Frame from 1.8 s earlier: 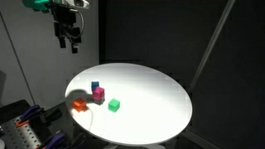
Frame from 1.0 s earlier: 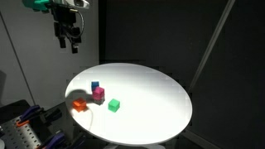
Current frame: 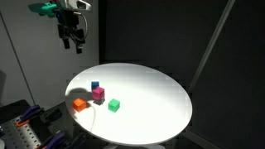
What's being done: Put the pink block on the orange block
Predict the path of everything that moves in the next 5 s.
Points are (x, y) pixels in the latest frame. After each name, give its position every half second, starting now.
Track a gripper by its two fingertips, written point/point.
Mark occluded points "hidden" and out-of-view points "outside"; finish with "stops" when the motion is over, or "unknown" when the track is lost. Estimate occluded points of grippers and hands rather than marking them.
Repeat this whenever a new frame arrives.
gripper: (79, 54)/(68, 49) (87, 56)/(76, 51) (98, 60)/(87, 56) (105, 68)/(96, 63) (107, 72)/(98, 67) (105, 78)/(96, 73) (105, 78)/(96, 74) (104, 81)/(94, 76) (104, 84)/(94, 80) (105, 88)/(95, 83) (105, 89)/(94, 85)

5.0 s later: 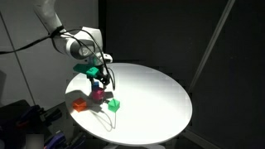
pink block: (99, 93) (99, 93) (99, 93) (99, 93) (99, 93) (98, 93) (98, 93) (96, 91) (93, 88) (87, 88) (81, 90)
gripper: (105, 89)/(94, 85) (105, 90)/(94, 86) (104, 93)/(93, 89) (104, 94)/(93, 89) (106, 92)/(95, 88) (104, 94)/(97, 91) (103, 93)/(97, 91) (102, 91)/(96, 89) (100, 88)/(93, 86) (93, 89)/(86, 86) (87, 91)/(81, 88)

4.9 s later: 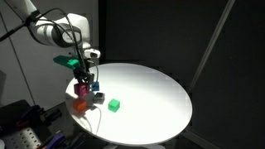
pink block: (81, 89) (80, 91) (78, 94) (78, 95) (78, 96) stops
gripper: (88, 90)/(82, 87) (85, 92)/(79, 89) (85, 94)/(79, 91) (85, 95)/(79, 92) (85, 96)/(79, 93) (85, 97)/(78, 94) (86, 98)/(76, 93) (87, 95)/(77, 90) (86, 89)/(76, 84) (90, 82)/(79, 76) (95, 73)/(85, 68)

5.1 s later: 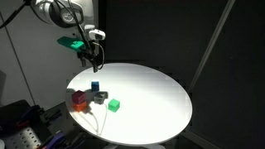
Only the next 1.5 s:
gripper: (95, 72)/(85, 67) (91, 68)/(80, 63) (88, 67)/(77, 61) (87, 67)/(77, 61)

